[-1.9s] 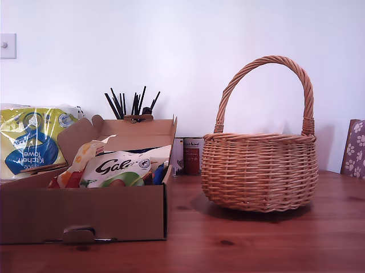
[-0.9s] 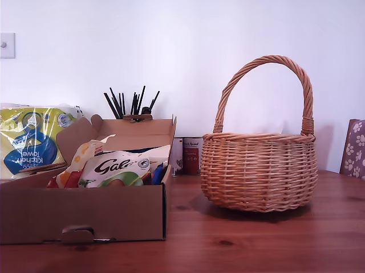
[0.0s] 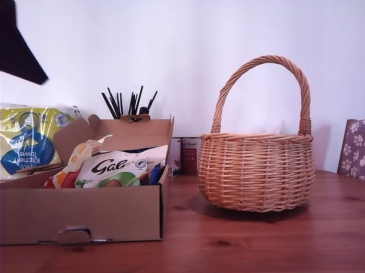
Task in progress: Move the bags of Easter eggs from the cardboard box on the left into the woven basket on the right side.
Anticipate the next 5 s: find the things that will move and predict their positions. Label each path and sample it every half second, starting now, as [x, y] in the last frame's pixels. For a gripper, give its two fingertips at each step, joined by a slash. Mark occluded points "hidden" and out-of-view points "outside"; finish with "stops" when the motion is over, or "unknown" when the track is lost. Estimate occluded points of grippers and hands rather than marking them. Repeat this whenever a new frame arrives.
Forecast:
red and cream candy bag: [79, 177] [79, 177] [79, 177] [72, 177] [66, 177] [61, 175] [64, 164] [83, 116] [139, 56] [212, 63] [246, 92]
left gripper: [41, 84]/[47, 79] [70, 106]/[92, 97] [82, 131]/[121, 130] [66, 148]/[103, 150] [50, 164]/[84, 171] [38, 176]/[69, 186] [44, 163]/[67, 174] [66, 111]/[88, 120] [129, 54]/[146, 56] [202, 65]/[217, 64] [235, 101]/[249, 100]

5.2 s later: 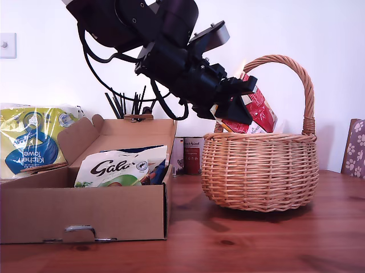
red and cream candy bag: [249, 109] [275, 149] [278, 151] stops
white and green Galaxy bag: [119, 186] [119, 186] [119, 186] [119, 186] [119, 186] [119, 186] [120, 187] [119, 187] [117, 164] [130, 85] [189, 57]
left gripper: [238, 123]/[252, 122] [232, 117]/[246, 116] [179, 70]/[188, 68] [126, 44]/[131, 39] [81, 100]/[91, 97] [84, 155]/[110, 157] [90, 180]/[123, 180] [98, 195]/[128, 194] [112, 174]/[125, 172] [129, 94]/[140, 91] [183, 66]/[194, 62]

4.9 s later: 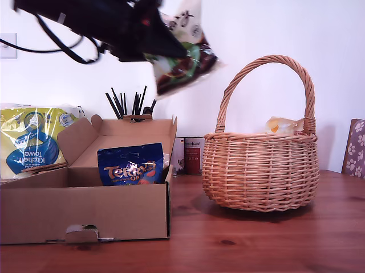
red and cream candy bag: [279, 152] [279, 152] [280, 153] [282, 154] [284, 155] [285, 155] [285, 155] [286, 155] [286, 156] [293, 162] [302, 164]
white and green Galaxy bag: [181, 50] [217, 87] [248, 121] [251, 137] [246, 140] [245, 147] [243, 154] [242, 157] [242, 158] [244, 159] [240, 161]
woven wicker basket: [260, 154] [260, 154] [260, 154] [260, 154] [260, 154] [262, 154] [263, 154] [264, 154] [264, 155] [270, 158] [274, 160]
left gripper: [176, 59]/[187, 55] [211, 94]/[223, 91] [238, 123]/[253, 122] [232, 123]/[261, 123] [226, 98]/[249, 95] [189, 93]/[205, 89] [151, 88]/[160, 84] [126, 81]/[132, 77] [108, 74]/[114, 69] stops
right gripper: outside outside outside outside [319, 8]/[324, 11] [290, 48]/[298, 50] [262, 87]/[273, 90] [247, 120]/[259, 120] [240, 150]/[252, 144] [248, 168]/[259, 162] [255, 173]/[265, 166]

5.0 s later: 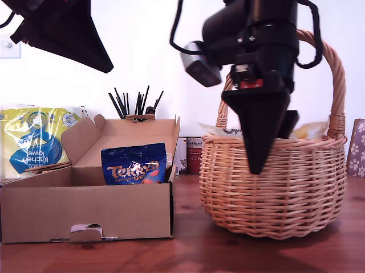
red and cream candy bag: [302, 164] [298, 159] stops
blue Terry's mini eggs bag: [135, 186] [135, 186] [135, 186] [135, 186] [134, 186] [133, 186] [132, 186] [130, 189] [136, 194] [136, 167] [134, 132]
left gripper: [107, 73]/[113, 68] [108, 71]/[114, 66] [110, 68]/[116, 63] [109, 64]/[115, 59] [103, 70]/[110, 65] [100, 101]/[110, 98] [113, 160]/[124, 162] [118, 177]/[134, 173] [123, 192]/[138, 188] [125, 161]/[137, 160] [125, 120]/[135, 120]
right gripper: [255, 173]/[265, 166] [256, 144]/[265, 140] [246, 68]/[258, 72] [226, 22]/[233, 26] outside outside outside outside outside outside outside

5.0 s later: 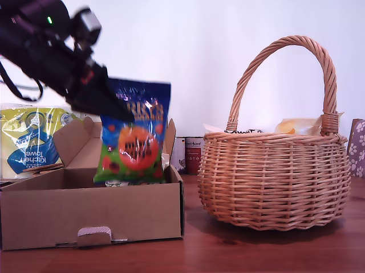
blue Terry's mini eggs bag: [134, 132] [143, 102] [216, 57] [247, 93] [266, 118] [264, 129] [256, 137] [250, 143] stops
left gripper: [125, 120]/[135, 120] [136, 86]/[144, 84] [206, 28]/[215, 24] [238, 71]/[247, 68] [256, 102]/[267, 98] [229, 102]/[239, 99] [192, 96]/[201, 93] [155, 101]/[166, 98] [118, 151]/[145, 147] [98, 183]/[136, 176] [96, 196]/[139, 188]

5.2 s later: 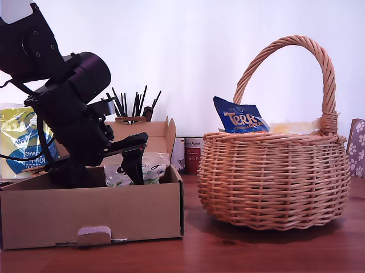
blue Terry's mini eggs bag: [250, 143] [250, 143] [250, 143] [250, 143] [250, 143] [249, 144] [247, 146] [244, 148] [243, 150] [243, 153] [242, 154]
white Galaxy truffle eggs bag: [137, 188] [143, 187] [143, 185] [169, 130] [195, 75] [217, 50] [233, 71] [248, 92] [263, 117] [270, 136] [270, 136]
open cardboard box: [98, 188] [108, 188] stops
left gripper: [96, 200]/[142, 193] [118, 199]/[143, 193] [129, 193]/[138, 191] [153, 138]/[162, 134] [177, 82]/[186, 78] [196, 55]/[206, 52] [209, 73]/[220, 71] [223, 91]/[235, 90] [227, 108]/[249, 104] [204, 90]/[228, 80] [178, 46]/[187, 40]

